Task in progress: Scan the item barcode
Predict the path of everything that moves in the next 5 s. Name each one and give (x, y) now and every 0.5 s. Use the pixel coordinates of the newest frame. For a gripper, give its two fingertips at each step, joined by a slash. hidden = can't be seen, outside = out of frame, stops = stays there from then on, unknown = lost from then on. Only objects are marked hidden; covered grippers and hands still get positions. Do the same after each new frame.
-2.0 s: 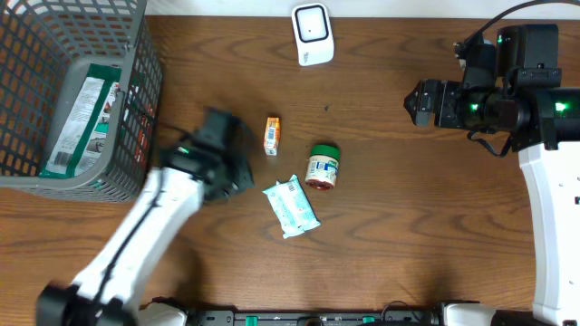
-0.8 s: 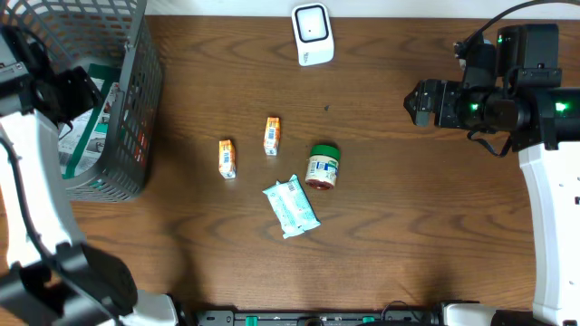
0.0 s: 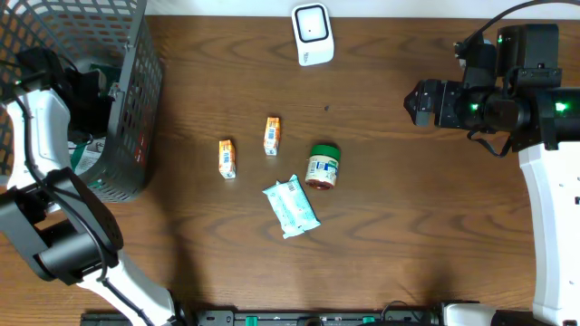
red stick sachet: (141, 134) (141, 134) (140, 134) (134, 135) (132, 135) (132, 135) (132, 134) (105, 107) (78, 81) (69, 62) (132, 76)
robot's left gripper: (106, 132)/(134, 124) (118, 135)/(144, 129) (125, 138)/(147, 135) (123, 136)/(135, 134) (112, 138)/(132, 133) (112, 136)/(134, 130) (109, 137)/(134, 130) (114, 142)/(137, 136) (118, 134)/(119, 133) (49, 61)/(50, 60) (152, 85)/(153, 84)

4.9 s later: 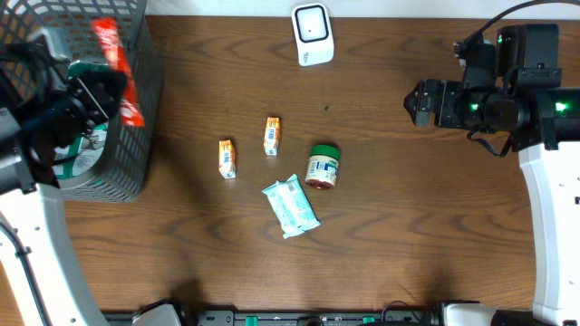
red stick sachet: (118, 72) (189, 88) (234, 97) (235, 87) (232, 71) (231, 65) (230, 63) (230, 63) (230, 63) (230, 63) (240, 71)
robot's left gripper: (133, 79)/(134, 79) (211, 97)/(212, 97) (237, 102)/(238, 102) (237, 88)/(237, 88) (235, 79)/(235, 78) (234, 68)/(233, 67) (234, 68)/(233, 67) (233, 68)/(233, 67) (233, 68)/(233, 67) (233, 68)/(233, 67) (231, 61)/(232, 55)
robot's right gripper: (406, 101)/(454, 106) (406, 101)/(454, 106) (407, 94)/(454, 99) (363, 108)/(381, 103) (269, 133)/(275, 114) (240, 122)/(246, 100) (232, 122)/(231, 100) (224, 126)/(225, 102) (225, 110)/(225, 93) (222, 98)/(223, 89) (232, 96)/(232, 96)

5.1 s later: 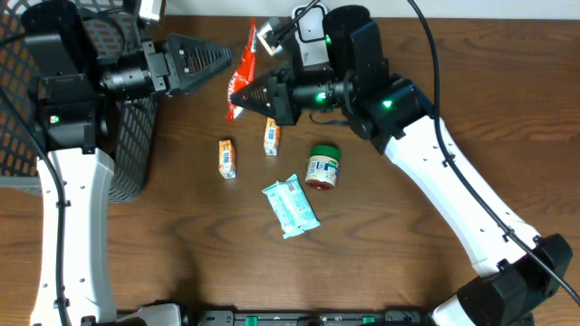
red stick sachet: (243, 72) (327, 99) (392, 126) (382, 152) (384, 159) (380, 168) (376, 175) (374, 178) stops
robot's left gripper: (229, 57)/(231, 49) (220, 66)/(231, 55) (222, 119)/(253, 109) (221, 128)/(255, 122) (218, 132)/(254, 126) stops
robot's right gripper: (238, 98)/(238, 98) (346, 131)/(346, 131) (392, 148)/(392, 148) (376, 172)/(385, 172) (363, 177)/(395, 176) (367, 181)/(394, 180) (370, 198)/(400, 194) (381, 184)/(385, 183) (376, 175)/(376, 175) (374, 178)/(374, 178) (383, 182)/(383, 182)

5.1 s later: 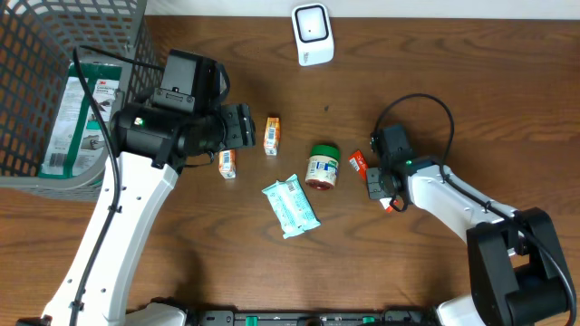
red stick sachet: (372, 181) (372, 181) (372, 181) (376, 180) (384, 177) (385, 177) (397, 174) stops
robot's right gripper: (384, 182)/(384, 182) (374, 174)/(374, 174) (373, 180)/(373, 180) (365, 193)/(365, 193) (367, 190)/(367, 190) (376, 182)/(376, 182) (380, 180)/(380, 180) (392, 165)/(392, 165) (403, 173)/(403, 173) (403, 181)/(403, 181) (413, 184)/(413, 184)

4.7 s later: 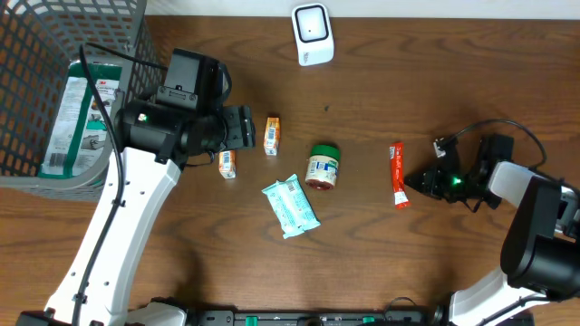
green and white 3M packet: (80, 120) (80, 120) (80, 120) (80, 120) (80, 120) (80, 120) (80, 120) (80, 120) (78, 118) (41, 93) (63, 91)
robot's left gripper: (218, 134)/(253, 129) (205, 130)/(242, 125) (148, 97)/(186, 83) (0, 85)/(51, 55) (27, 94)/(79, 79) (76, 120)/(119, 113) (89, 120)/(108, 118) (82, 122)/(106, 118) (87, 122)/(89, 122) (6, 60)/(8, 58) (50, 78)/(52, 76)
robot's right gripper: (407, 182)/(407, 182) (416, 173)/(423, 176) (396, 164)/(422, 169) (393, 163)/(429, 169) stops

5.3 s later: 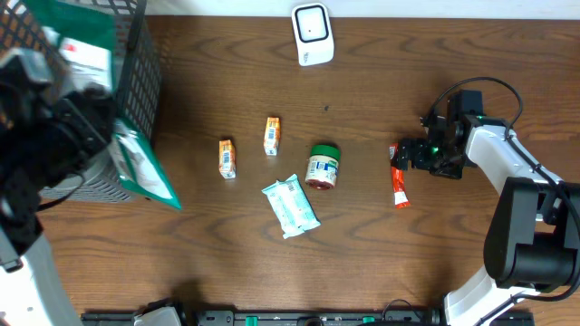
red stick sachet: (398, 175) (398, 175) (398, 175) (378, 181) (376, 182) (374, 183) stops
green and white 3M packet: (109, 104) (174, 118) (208, 118) (208, 118) (254, 98) (309, 98) (380, 128) (405, 143) stops
robot's left gripper: (119, 109)/(120, 107) (178, 119)/(180, 118) (205, 119)/(207, 118) (206, 119)/(207, 118) (210, 113)/(211, 113) (367, 75)/(369, 75) (428, 122)/(429, 124) (421, 103)/(444, 126) (340, 105)/(371, 130) (215, 128)/(257, 138) (208, 132)/(251, 139)
robot's right gripper: (393, 163)/(430, 169) (393, 163)/(429, 170) (375, 160)/(407, 171) (343, 164)/(375, 171) (369, 142)/(401, 156) (454, 130)/(482, 157) (506, 144)/(530, 179) (505, 144)/(529, 179) (465, 133)/(489, 162) (391, 146)/(425, 159) (388, 147)/(422, 158)

